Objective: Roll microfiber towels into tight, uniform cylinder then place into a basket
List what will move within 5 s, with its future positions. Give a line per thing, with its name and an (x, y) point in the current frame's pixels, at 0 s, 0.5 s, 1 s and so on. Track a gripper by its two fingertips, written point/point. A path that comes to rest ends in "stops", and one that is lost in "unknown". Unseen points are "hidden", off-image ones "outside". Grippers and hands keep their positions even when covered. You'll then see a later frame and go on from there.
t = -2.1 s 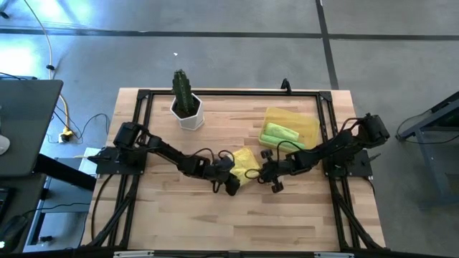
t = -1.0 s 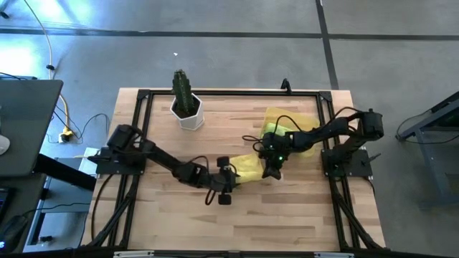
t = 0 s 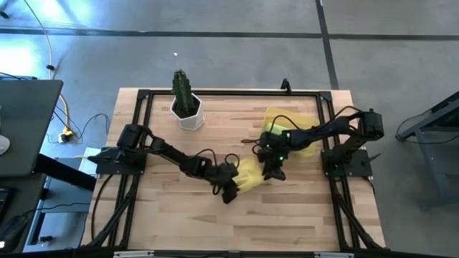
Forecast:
robot's left gripper: (237, 188)/(238, 191) (234, 194)/(234, 194) (234, 193)/(234, 193) (235, 192)/(235, 192) (235, 192)/(235, 192) (235, 193)/(236, 193) (235, 190)/(236, 192) (237, 179)/(236, 184) (234, 180)/(233, 185) (233, 181)/(232, 186) (235, 169)/(235, 174)
robot's right gripper: (264, 180)/(263, 176) (266, 185)/(261, 180) (260, 189)/(257, 183) (262, 187)/(258, 178) (260, 186)/(257, 180) (258, 184)/(258, 182) (259, 185)/(259, 185) (256, 179)/(256, 179) stops

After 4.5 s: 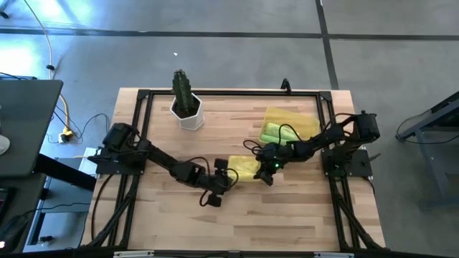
yellow microfiber towel: (245, 168) (245, 167) (246, 166) (246, 167) (246, 169) (246, 169) (246, 171) (247, 172) (248, 174) stops
robot's left gripper: (233, 181)/(232, 186) (235, 169)/(235, 174) (237, 166)/(237, 171) (235, 170)/(236, 175) (233, 178)/(235, 181) (234, 178)/(235, 180) (235, 179)/(237, 181) (240, 181)/(242, 183) (236, 172)/(237, 178) (236, 179)/(236, 187) (237, 177)/(237, 183)
robot's right gripper: (256, 178)/(256, 178) (256, 178)/(256, 178) (256, 178)/(256, 178) (256, 180)/(256, 177) (260, 188)/(256, 182) (257, 179)/(254, 173) (257, 177)/(254, 169) (257, 176)/(257, 176) (260, 182)/(260, 182) stops

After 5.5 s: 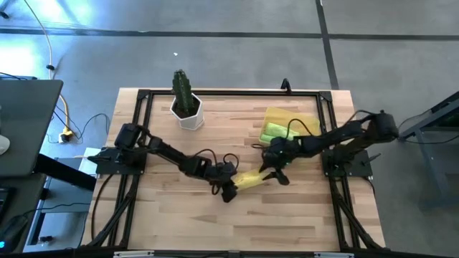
robot's left gripper: (234, 190)/(234, 191) (234, 189)/(234, 190) (234, 189)/(235, 189) (236, 190)/(236, 191) (233, 186)/(234, 187) (229, 177)/(229, 184) (232, 182)/(231, 189) (240, 175)/(241, 181) stops
robot's right gripper: (262, 180)/(259, 174) (263, 186)/(259, 180) (260, 181)/(257, 175) (260, 182)/(257, 175) (260, 181)/(259, 180) (261, 182)/(261, 182) (263, 181)/(263, 181) (263, 181)/(263, 181) (263, 182)/(263, 179) (260, 179)/(258, 172) (254, 186)/(251, 178)

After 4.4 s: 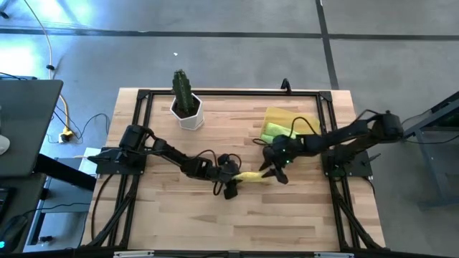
yellow microfiber towel: (250, 177) (250, 176) (250, 175) (250, 174) (261, 160) (273, 145) (284, 130) (282, 134) stops
robot's left gripper: (238, 178)/(240, 184) (239, 177)/(240, 183) (239, 176)/(240, 182) (240, 176)/(242, 181) (233, 168)/(235, 174) (232, 156)/(234, 163) (232, 152)/(235, 159) (232, 152)/(235, 159) (231, 149)/(234, 155) (211, 140)/(213, 147) (192, 136)/(194, 143)
robot's right gripper: (262, 178)/(260, 172) (254, 185)/(251, 177) (253, 182)/(250, 173) (252, 177)/(252, 175) (256, 164)/(256, 163) (281, 130)/(281, 130) (280, 135)/(280, 135) (281, 139)/(282, 135) (278, 139)/(282, 128) (285, 133)/(290, 121) (290, 136)/(292, 124)

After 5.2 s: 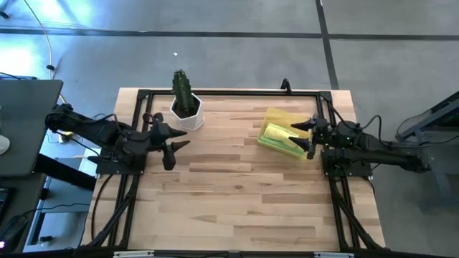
robot's left gripper: (189, 133)/(191, 141) (183, 133)/(186, 139) (190, 143)/(193, 148) (193, 147)/(196, 151) (188, 145)/(191, 149) (186, 143)/(188, 146) (186, 144)/(188, 147) (188, 149)/(189, 152) (185, 141)/(186, 143) (174, 122)/(175, 123) (169, 113)/(170, 114)
robot's right gripper: (289, 137)/(291, 126) (284, 141)/(286, 131) (283, 141)/(285, 131) (283, 143)/(285, 133) (283, 144)/(285, 134) (283, 145)/(285, 134) (283, 145)/(285, 134) (283, 145)/(285, 134) (287, 141)/(289, 130) (290, 128)/(295, 119) (302, 109)/(310, 103)

